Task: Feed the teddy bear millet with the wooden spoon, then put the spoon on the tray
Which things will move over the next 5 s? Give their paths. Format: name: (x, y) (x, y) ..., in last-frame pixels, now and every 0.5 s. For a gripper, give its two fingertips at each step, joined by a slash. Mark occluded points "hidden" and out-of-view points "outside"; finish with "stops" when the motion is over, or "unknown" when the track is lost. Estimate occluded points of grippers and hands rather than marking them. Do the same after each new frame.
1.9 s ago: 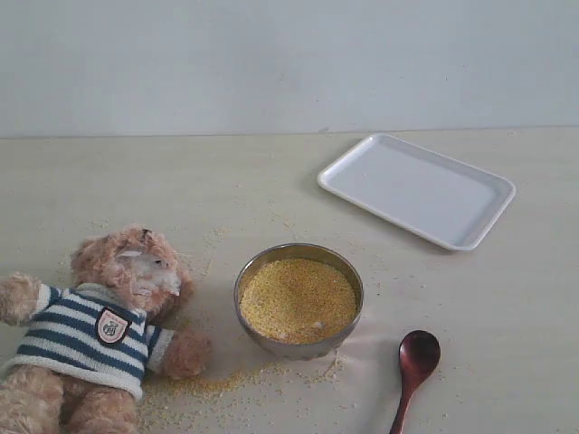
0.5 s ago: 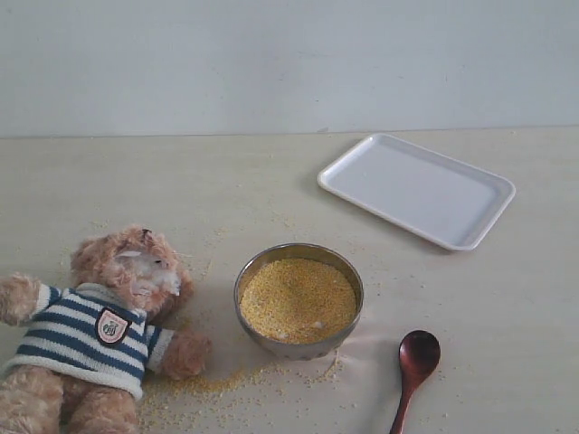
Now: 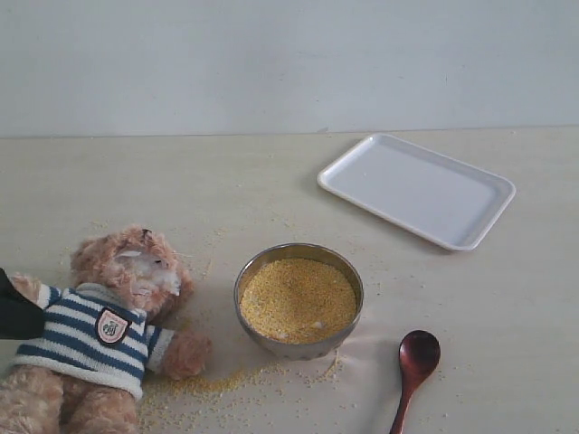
teddy bear in striped sweater: (94, 336) (94, 336) (99, 337) (91, 325) (55, 309) (94, 342) (101, 348) (103, 345) (106, 360) (108, 373) (108, 373)
robot's left gripper: outside/(47, 319) (17, 350)/(84, 329) (64, 366)/(119, 342) (80, 330)/(104, 318) outside/(10, 327) (45, 407)/(66, 389) (51, 417)/(71, 400) (53, 414)/(73, 396) outside/(76, 421) outside outside

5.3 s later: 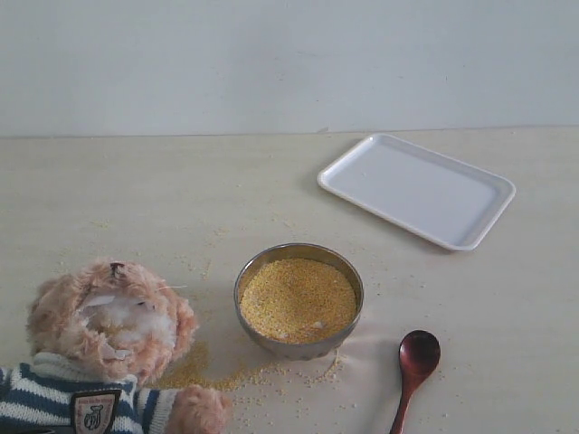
teddy bear in striped sweater: (108, 373) (108, 373) (108, 373) (108, 373) (108, 373) (108, 373) (108, 373) (108, 373) (108, 373) (108, 373) (91, 353)
dark red wooden spoon: (412, 380) (412, 380) (412, 380) (412, 380) (412, 380) (412, 380) (416, 379) (424, 361) (421, 303) hidden (321, 264)
metal bowl of millet: (299, 301) (299, 301) (299, 301) (299, 301) (299, 301) (299, 301) (299, 301) (299, 301) (299, 301) (299, 301) (281, 288)
robot's right gripper: outside outside outside (451, 313)/(472, 301) (475, 408)/(498, 409) outside outside outside (486, 337)/(494, 318) (432, 290)/(431, 272) (419, 285)/(416, 268)

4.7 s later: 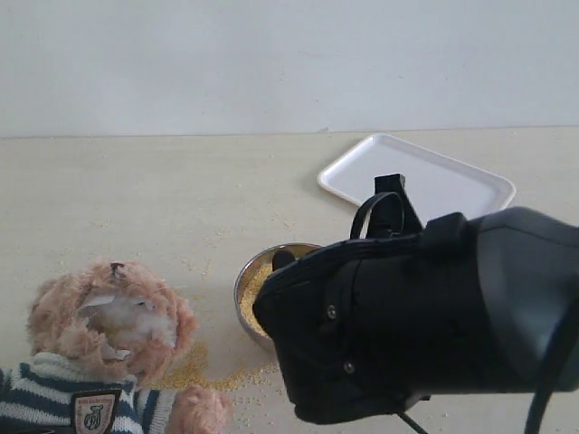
teddy bear in striped sweater: (108, 373) (80, 340) hidden hidden hidden hidden (100, 363) (100, 362) (100, 362) (100, 362) (91, 357)
dark red wooden spoon: hidden (321, 264) hidden hidden hidden hidden (321, 319) (335, 310) (348, 303) (356, 334) (298, 330)
metal bowl of millet: (299, 301) (270, 279) hidden hidden hidden hidden (299, 301) (299, 301) (299, 301) (299, 301) (290, 297)
robot's left gripper: outside outside outside outside outside outside/(73, 432) outside/(71, 429) stops
robot's right gripper: (426, 286)/(423, 268) (409, 288)/(405, 271) (392, 300)/(390, 283) (393, 327)/(392, 309) (364, 332)/(366, 314) (375, 347)/(380, 330) (354, 359)/(362, 343) (366, 352)/(376, 337) (374, 346)/(385, 333) (414, 398)/(423, 384) (359, 399)/(368, 382)

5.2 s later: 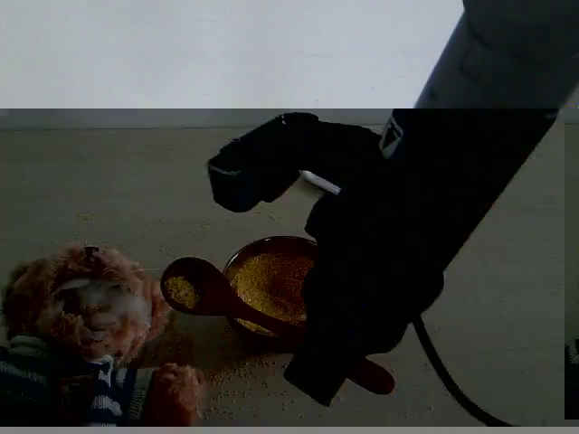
dark red wooden spoon: (258, 316) (222, 314) (187, 311) (176, 307) (266, 295) (355, 283) (382, 273) hidden hidden hidden (338, 308)
metal bowl of millet: (284, 294) (289, 296) (294, 299) (299, 301) (299, 301) (299, 301) (299, 301) (299, 301) (299, 301) (297, 302) (294, 303)
robot's right gripper: (321, 386)/(331, 367) (215, 395)/(227, 374) (208, 361)/(217, 341) (223, 346)/(227, 324) (242, 312)/(242, 291) (358, 308)/(366, 288) (457, 314)/(459, 297) (405, 275)/(405, 258) (397, 287)/(396, 271) (386, 319)/(386, 301) (376, 335)/(376, 317)

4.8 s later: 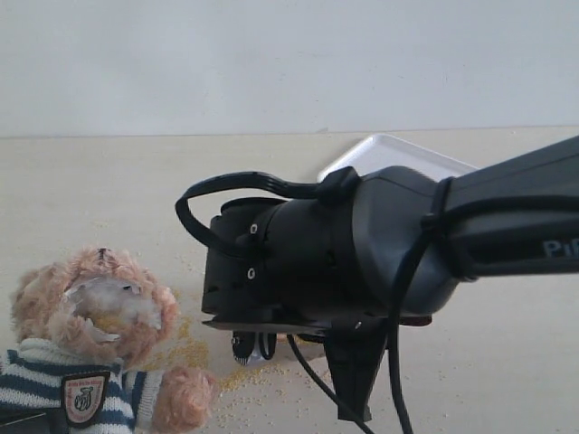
dark red wooden spoon: (339, 307) (335, 310) (331, 312) (327, 315) (325, 312) (322, 310) (324, 301) (327, 305) (285, 316) (195, 325) (162, 316)
robot's right gripper: (387, 333)/(386, 315) (354, 343)/(356, 325) (357, 345)/(361, 328) (363, 349)/(368, 333) (359, 364)/(367, 349) (348, 350)/(357, 337) (329, 352)/(341, 342) (363, 351)/(375, 340) (334, 377)/(346, 363) (232, 385)/(247, 368) (210, 366)/(220, 347)

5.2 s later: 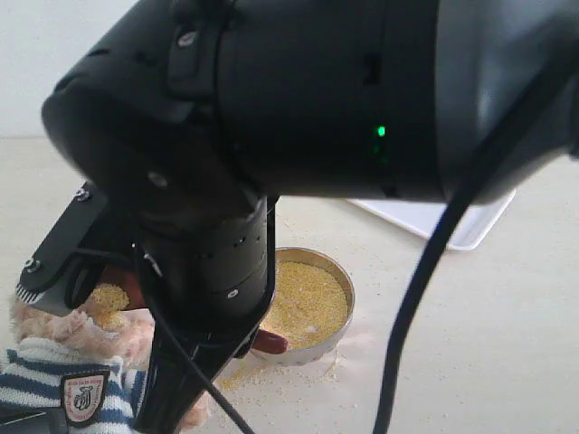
dark red wooden spoon: (172, 309) (163, 303) hidden (307, 292) (339, 276) hidden (366, 294) (374, 330) (377, 351) (411, 335) (393, 337)
robot's right gripper: (224, 350)/(231, 330) (224, 339)/(230, 318) (219, 345)/(225, 324) (393, 306)/(399, 289) (384, 286)/(384, 270) (382, 273)/(383, 257) (437, 363)/(447, 347) outside outside outside/(480, 424) (449, 432)/(459, 418)

